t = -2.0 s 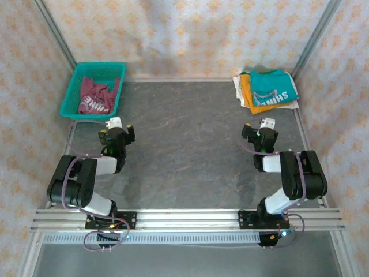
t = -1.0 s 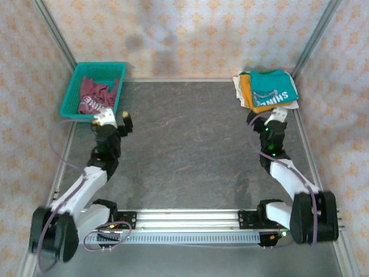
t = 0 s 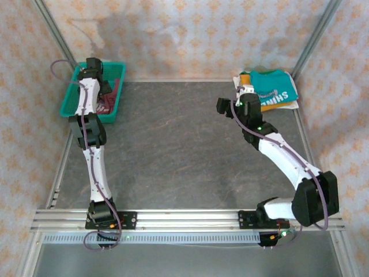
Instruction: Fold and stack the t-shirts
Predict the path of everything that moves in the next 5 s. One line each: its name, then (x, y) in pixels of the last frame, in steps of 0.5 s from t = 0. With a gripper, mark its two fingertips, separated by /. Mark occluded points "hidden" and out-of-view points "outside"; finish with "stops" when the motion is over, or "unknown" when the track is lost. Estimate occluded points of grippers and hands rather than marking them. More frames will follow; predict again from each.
maroon t-shirt: (97, 98) (97, 89) (97, 80) (139, 62) (167, 120) (172, 134) (172, 134) (171, 134) (166, 135) (160, 135) (154, 132)
robot's left gripper: (85, 98)/(103, 92) (95, 101)/(97, 100) (82, 63)/(83, 63) (107, 28)/(107, 28) (147, 87)/(161, 85) (145, 126)/(156, 125) (157, 135)/(164, 135) (160, 121)/(160, 121) (147, 109)/(147, 109) (141, 109)/(141, 109) (129, 107)/(129, 107)
robot's right gripper: (222, 100)/(240, 102) (220, 98)/(238, 100) (221, 95)/(239, 97) (222, 92)/(241, 94) (234, 91)/(253, 96) (210, 131)/(226, 131) (191, 156)/(206, 154) (198, 156)/(199, 156) (187, 143)/(195, 142) (177, 170)/(185, 165) (189, 151)/(189, 151)

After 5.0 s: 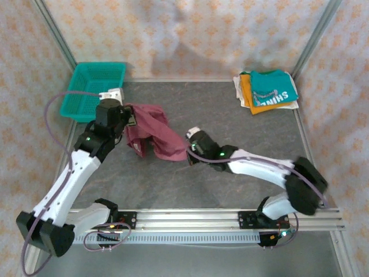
maroon t-shirt: (154, 132) (162, 137) (180, 139) (200, 140) (200, 141) (200, 141) (199, 141) (196, 137) (192, 134) stops
robot's left gripper: (128, 107)/(128, 107) (114, 101)/(114, 101) (141, 93)/(141, 93) (146, 101)/(160, 102) (166, 125)/(178, 130) (177, 135)/(181, 137) (161, 118)/(161, 118) (153, 71)/(155, 72) (135, 90)/(149, 91) (141, 132)/(152, 131) (145, 134)/(148, 133)
robot's right gripper: (190, 150)/(190, 150) (232, 115)/(232, 115) (256, 98)/(256, 98) (228, 96)/(239, 96) (231, 116)/(243, 117) (230, 119)/(242, 121) (232, 121)/(244, 124) (232, 120)/(244, 123) (234, 116)/(246, 119) (232, 119)/(241, 123) (231, 123)/(240, 126)

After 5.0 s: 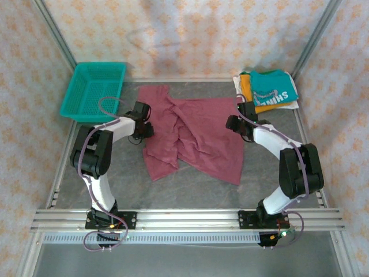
maroon t-shirt: (191, 132) (189, 130) (179, 132) (180, 130) (183, 124) stops
robot's left gripper: (145, 134)/(148, 133) (132, 130)/(132, 130) (123, 125)/(123, 125) (126, 133)/(126, 133) (131, 118)/(131, 118) (122, 121)/(133, 119) (141, 157)/(153, 159) (150, 175)/(160, 180) (150, 171)/(154, 173) (147, 168)/(153, 170) (147, 166)/(156, 169)
robot's right gripper: (231, 123)/(240, 126) (238, 129)/(244, 132) (237, 115)/(237, 115) (231, 111)/(231, 111) (235, 99)/(235, 99) (236, 96)/(240, 98) (228, 130)/(239, 132) (226, 131)/(237, 133) (229, 127)/(239, 129) stops

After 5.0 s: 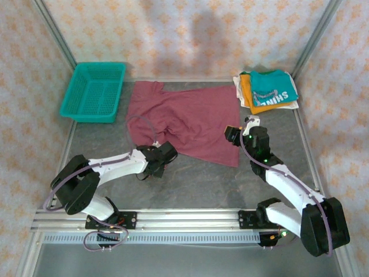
maroon t-shirt: (183, 122) (183, 122) (184, 122) (184, 123) (184, 125) (184, 128) (184, 130) stops
robot's left gripper: (147, 166)/(156, 169) (153, 170)/(156, 171) (148, 157)/(148, 157) (138, 147)/(138, 147) (136, 142)/(136, 142) (129, 157)/(129, 157) (133, 180)/(133, 180) (135, 183)/(135, 183) (136, 179)/(137, 179) (135, 172)/(135, 172) (132, 170)/(132, 170)
robot's right gripper: (229, 127)/(240, 128) (229, 127)/(240, 129) (233, 137)/(244, 141) (237, 151)/(247, 154) (236, 155)/(236, 155) (242, 159)/(242, 159) (250, 162)/(250, 162) (250, 153)/(257, 157) (247, 163)/(255, 168) (250, 167)/(250, 167) (251, 165)/(251, 165)

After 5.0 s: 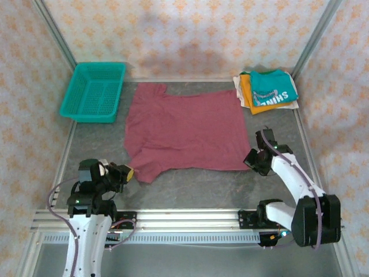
maroon t-shirt: (183, 132) (182, 126) (182, 121) (181, 122) (180, 130) (179, 134) (181, 127) (180, 124) stops
robot's left gripper: (132, 170)/(132, 170) (123, 153)/(123, 153) (117, 137)/(117, 137) (122, 132)/(122, 132) (121, 175)/(121, 175) (127, 179)/(127, 179) (126, 153)/(126, 153) (120, 137)/(120, 137) (117, 121)/(121, 118) (120, 147)/(124, 144) (126, 148)/(127, 148)
robot's right gripper: (251, 166)/(251, 166) (251, 157)/(251, 157) (249, 142)/(249, 142) (248, 134)/(248, 134) (252, 155)/(252, 155) (251, 149)/(251, 149) (249, 134)/(249, 134) (246, 124)/(246, 124) (239, 112)/(242, 114) (232, 130)/(236, 131) (230, 135)/(233, 137)

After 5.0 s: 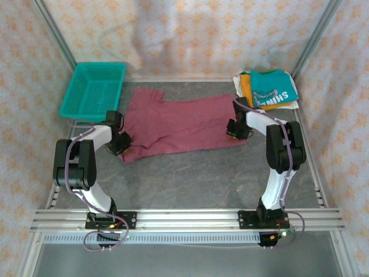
robot's left gripper: (126, 148)/(127, 148) (124, 136)/(124, 136) (128, 126)/(131, 125) (138, 134)/(143, 132) (140, 137)/(142, 135) (138, 138)/(142, 136) (142, 141)/(144, 140) (140, 131)/(140, 131) (138, 132)/(138, 132) (140, 136)/(140, 136) (139, 147)/(139, 147)
robot's right gripper: (230, 135)/(233, 137) (232, 144)/(235, 145) (232, 131)/(235, 133) (232, 131)/(235, 133) (232, 129)/(235, 131) (231, 126)/(235, 128) (231, 126)/(235, 128) (233, 125)/(237, 128) (233, 122)/(239, 126) (227, 122)/(236, 128) (222, 123)/(231, 129)

